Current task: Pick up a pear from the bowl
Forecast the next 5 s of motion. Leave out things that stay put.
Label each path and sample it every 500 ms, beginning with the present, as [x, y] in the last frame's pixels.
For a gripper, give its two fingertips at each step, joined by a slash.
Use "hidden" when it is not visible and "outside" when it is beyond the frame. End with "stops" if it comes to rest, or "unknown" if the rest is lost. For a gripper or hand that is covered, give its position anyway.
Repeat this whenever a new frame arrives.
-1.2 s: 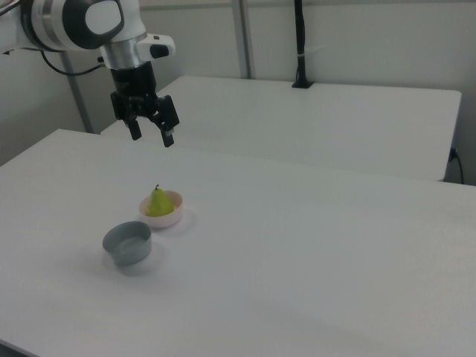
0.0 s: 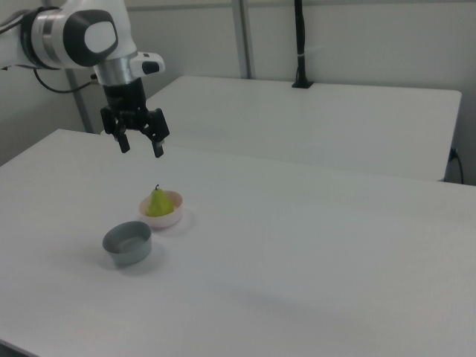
green pear: [159, 205] [159, 205] [159, 205] [159, 205] [159, 204] [157, 187] [160, 175] [193, 185] [219, 195] [228, 203] [237, 211]
gripper: [159, 156]/[129, 152] [163, 178]/[131, 176] [163, 200]/[136, 200] [171, 206]/[146, 206] [171, 207]/[150, 207] [170, 196]/[149, 196] [167, 174]/[148, 171] [205, 181]/[184, 178] [238, 202]/[216, 200] [250, 213]/[228, 211] [255, 208]/[227, 206]

